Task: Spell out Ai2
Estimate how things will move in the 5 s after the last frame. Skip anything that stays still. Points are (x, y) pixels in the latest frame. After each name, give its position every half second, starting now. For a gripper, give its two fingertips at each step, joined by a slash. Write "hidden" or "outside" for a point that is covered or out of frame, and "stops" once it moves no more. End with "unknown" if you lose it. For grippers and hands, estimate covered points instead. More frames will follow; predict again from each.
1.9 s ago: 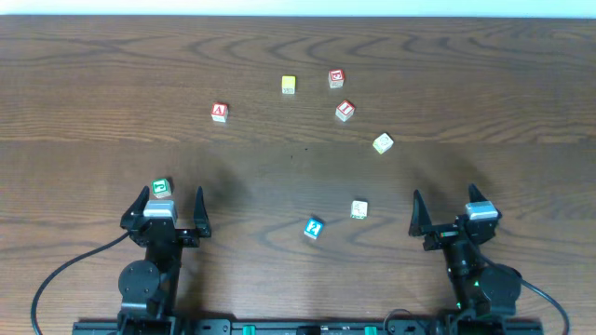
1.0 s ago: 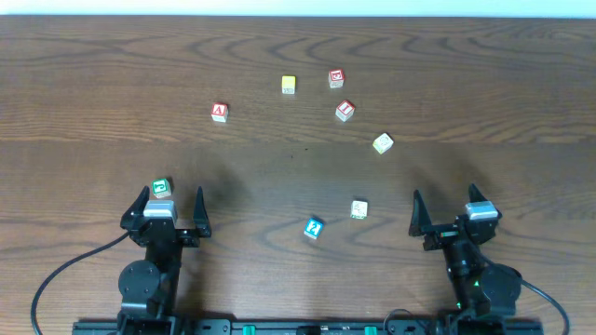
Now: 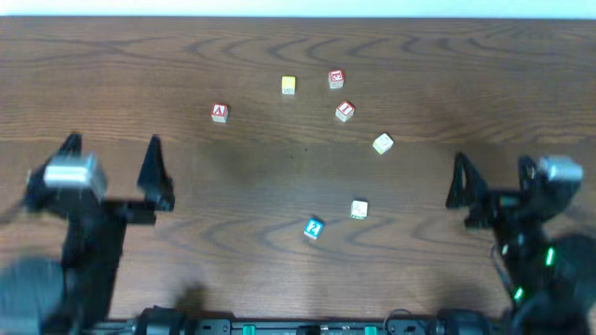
red letter A block: (220, 113) (220, 113) hidden hidden (220, 113) (224, 114) (244, 122) (264, 130) (277, 137) (289, 145) (286, 145)
left gripper: (75, 133)/(155, 135) (130, 136)/(192, 136) (184, 113)/(227, 114) (192, 106)/(228, 113) (203, 106)/(232, 111) (215, 112)/(231, 115) (235, 120)/(252, 123) (256, 128)/(272, 131) (269, 136)/(286, 138) (280, 144)/(297, 145) (291, 129)/(319, 138)
right gripper: (459, 153)/(524, 155) (425, 143)/(481, 154) (399, 149)/(446, 153) (401, 146)/(447, 151) (402, 146)/(448, 151) (402, 147)/(448, 152) (403, 148)/(448, 153) (403, 149)/(449, 153) (405, 151)/(451, 156) stops

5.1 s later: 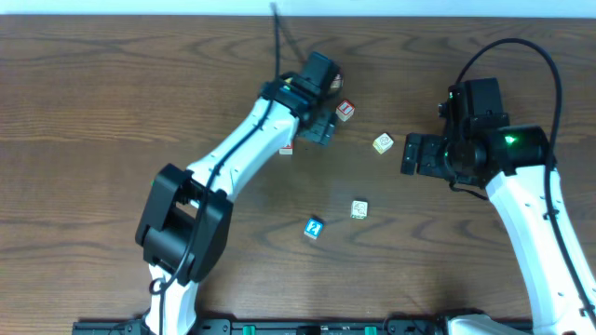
red letter I block: (345, 111) (345, 111) (345, 111) hidden hidden hidden hidden hidden (307, 143) hidden hidden
left gripper: (293, 125)/(325, 137) (319, 114)/(343, 135) (326, 108)/(347, 130) (333, 109)/(346, 122) (330, 108)/(343, 120) (319, 119)/(334, 128) (309, 130)/(325, 136) (301, 139)/(318, 143) (300, 140)/(319, 143) (304, 140)/(321, 142) (314, 143)/(325, 144)

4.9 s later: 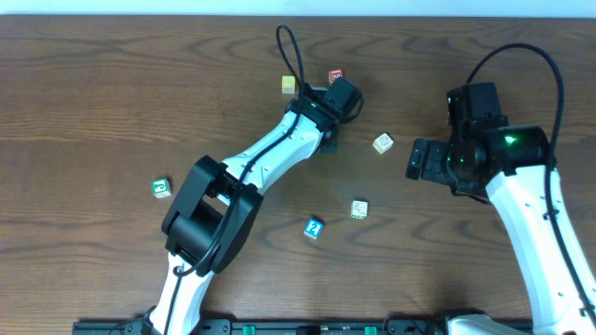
left gripper: (313, 143)/(325, 144) (317, 143)/(323, 143) (316, 149)/(321, 149) (316, 149)/(321, 149) (317, 148)/(322, 148) (300, 140)/(305, 141) (269, 159)/(274, 160) (255, 146)/(260, 147) (262, 150)/(266, 151) (273, 148)/(277, 149) (269, 154)/(274, 155)

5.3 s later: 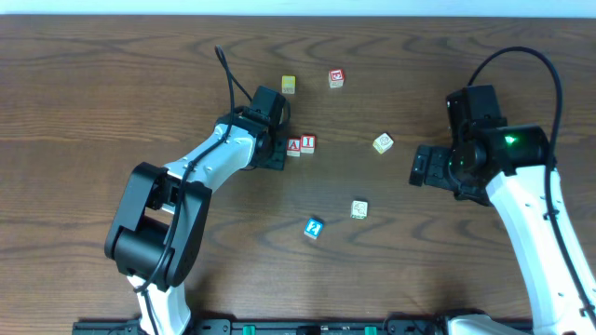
left gripper: (267, 158)/(272, 159) (273, 156)/(278, 157) (279, 154)/(283, 155) (287, 153)/(291, 154) (292, 156)/(297, 157) (293, 159)/(297, 160) (282, 159)/(286, 161) (243, 162)/(248, 163) (205, 165)/(210, 165) stops
right gripper: (415, 166)/(460, 172) (415, 166)/(460, 172) (415, 166)/(460, 172) (415, 165)/(460, 172) (415, 165)/(460, 172) (413, 162)/(458, 169) (398, 154)/(441, 160) (369, 145)/(408, 149) (339, 137)/(375, 137) (330, 137)/(365, 137) (325, 139)/(360, 140)

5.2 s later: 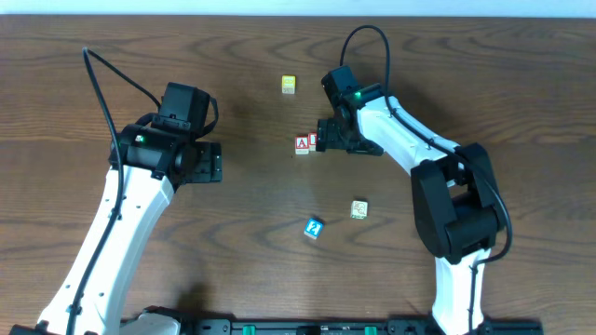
right gripper: (323, 140)/(359, 141) (322, 140)/(358, 141) (321, 139)/(356, 141) (321, 139)/(355, 141) (324, 141)/(359, 142) (325, 162)/(362, 166) (318, 195)/(353, 207) (305, 215)/(335, 235) (305, 220)/(325, 234) (308, 220)/(323, 230) (313, 215)/(328, 225)

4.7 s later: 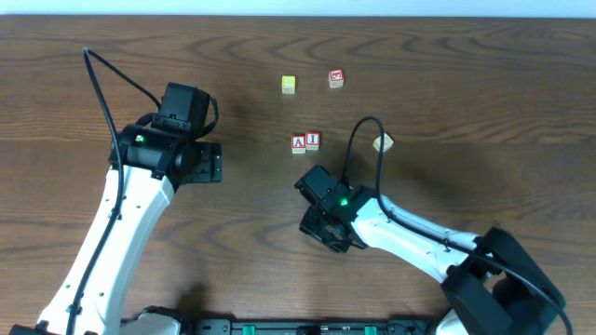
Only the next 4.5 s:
right gripper: (309, 220)/(324, 229) (321, 205)/(336, 213) (345, 163)/(362, 167) (343, 142)/(359, 144) (337, 138)/(354, 137) (331, 141)/(347, 140) (327, 143)/(344, 141) (327, 143)/(344, 141) (328, 137)/(346, 135) (337, 132)/(355, 129)

